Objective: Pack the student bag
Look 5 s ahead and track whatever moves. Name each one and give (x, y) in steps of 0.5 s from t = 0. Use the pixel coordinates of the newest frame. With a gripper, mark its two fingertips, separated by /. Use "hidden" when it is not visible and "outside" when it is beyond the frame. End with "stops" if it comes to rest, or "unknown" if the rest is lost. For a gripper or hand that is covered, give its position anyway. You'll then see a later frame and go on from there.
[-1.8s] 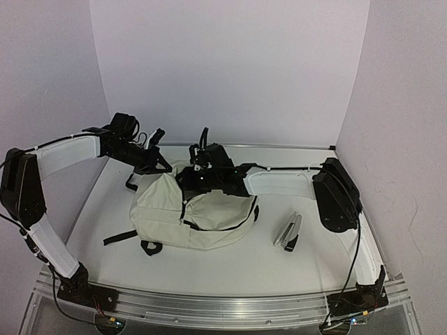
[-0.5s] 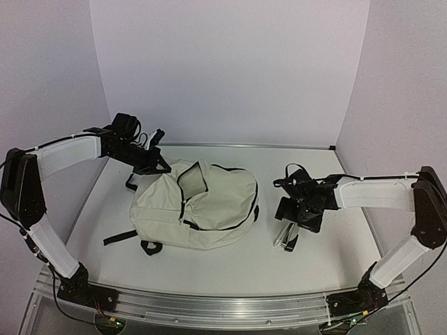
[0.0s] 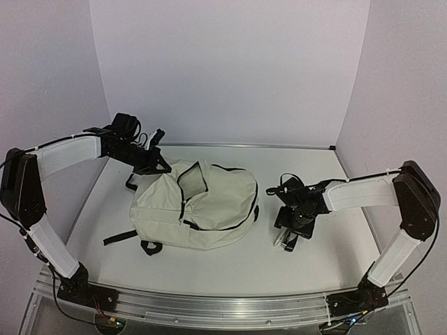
grey and black stapler: (288, 232) (288, 231) (292, 205) (288, 184) (283, 183) (278, 182) (250, 182) (208, 181) (197, 184) (200, 188) (200, 189)
left gripper: (171, 169)/(170, 172) (171, 169)/(170, 172) (176, 166)/(173, 170) (199, 173)/(192, 180) (196, 178)/(190, 183) (193, 183)/(188, 186) (188, 182)/(184, 185) (183, 179)/(179, 181) (178, 179)/(174, 182) (192, 194)/(186, 199) (191, 200)/(186, 204)
right gripper: (275, 226)/(309, 238) (280, 230)/(295, 237) (287, 203)/(297, 209) (282, 181)/(287, 189) (277, 180)/(283, 188) (272, 179)/(279, 186) (244, 178)/(251, 185) (201, 177)/(209, 184) (191, 181)/(199, 187) (195, 185)/(202, 191) (196, 186)/(203, 193)

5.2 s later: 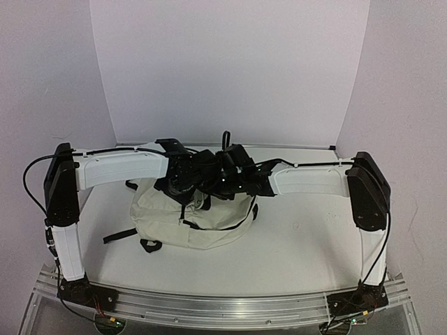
left gripper: (189, 201)/(184, 204) (189, 198)/(184, 201) (188, 195)/(184, 198) (183, 193)/(180, 196) (181, 191)/(178, 194) (178, 188)/(176, 191) (176, 186)/(174, 189) (176, 186)/(174, 189) (179, 186)/(177, 189) (191, 186)/(189, 190) (191, 203)/(187, 207)
right gripper: (196, 186)/(203, 193) (195, 187)/(201, 194) (193, 189)/(200, 195) (185, 182)/(192, 188) (179, 177)/(186, 185) (177, 172)/(188, 181) (176, 172)/(185, 182) (173, 176)/(180, 187) (179, 173)/(185, 185) (212, 169)/(217, 182) (218, 182)/(223, 194)

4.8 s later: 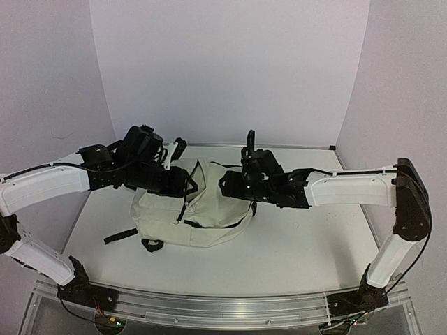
left gripper: (198, 186)/(195, 191) (184, 221)/(179, 225) (182, 219)/(177, 224) (184, 222)/(180, 225) (185, 221)/(181, 224) (181, 210)/(179, 213) (181, 202)/(179, 205) (185, 196)/(183, 199) (188, 191)/(186, 193) (191, 188)/(189, 191) (195, 187)/(193, 190)
right gripper: (219, 182)/(223, 195) (217, 181)/(222, 194) (218, 183)/(223, 195) (218, 184)/(223, 195) (218, 187)/(223, 199) (200, 201)/(209, 218) (191, 208)/(202, 228) (191, 209)/(200, 228) (190, 209)/(198, 229) (189, 208)/(197, 227) (187, 204)/(196, 224)

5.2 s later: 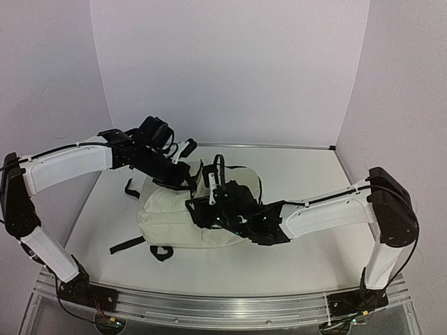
cream backpack with black zippers: (198, 205) (199, 205) (199, 204) (199, 204) (199, 203) (198, 197) (198, 195) (196, 195) (196, 196) (197, 199) (197, 202)
left gripper: (196, 186)/(194, 189) (195, 185)/(193, 188) (193, 185)/(191, 188) (193, 184)/(191, 187) (192, 182)/(191, 185) (194, 177)/(192, 180) (194, 176)/(192, 179) (194, 176)/(192, 179) (194, 173)/(192, 176) (193, 166)/(192, 169) (194, 159)/(193, 162)
right gripper: (186, 202)/(195, 222) (181, 193)/(189, 215) (181, 196)/(188, 219) (189, 200)/(194, 221) (196, 204)/(199, 223) (196, 204)/(204, 224) (190, 199)/(199, 219) (189, 197)/(194, 213) (193, 198)/(196, 211) (194, 201)/(197, 213) (195, 206)/(197, 218)

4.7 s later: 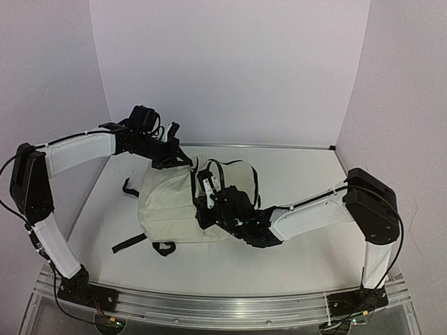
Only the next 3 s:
cream backpack with black zippers: (197, 200) (198, 204) (199, 207) (201, 208) stops
left gripper: (192, 162)/(191, 165) (196, 156)/(195, 159) (197, 157)/(196, 160) (191, 148)/(186, 151) (155, 135)/(145, 141) (106, 159)/(99, 165) (95, 174)/(88, 179)
right gripper: (194, 204)/(196, 215) (195, 208)/(198, 221) (197, 210)/(199, 225) (198, 199)/(201, 216) (224, 170)/(228, 188) (300, 152)/(300, 166) (326, 144)/(323, 163)

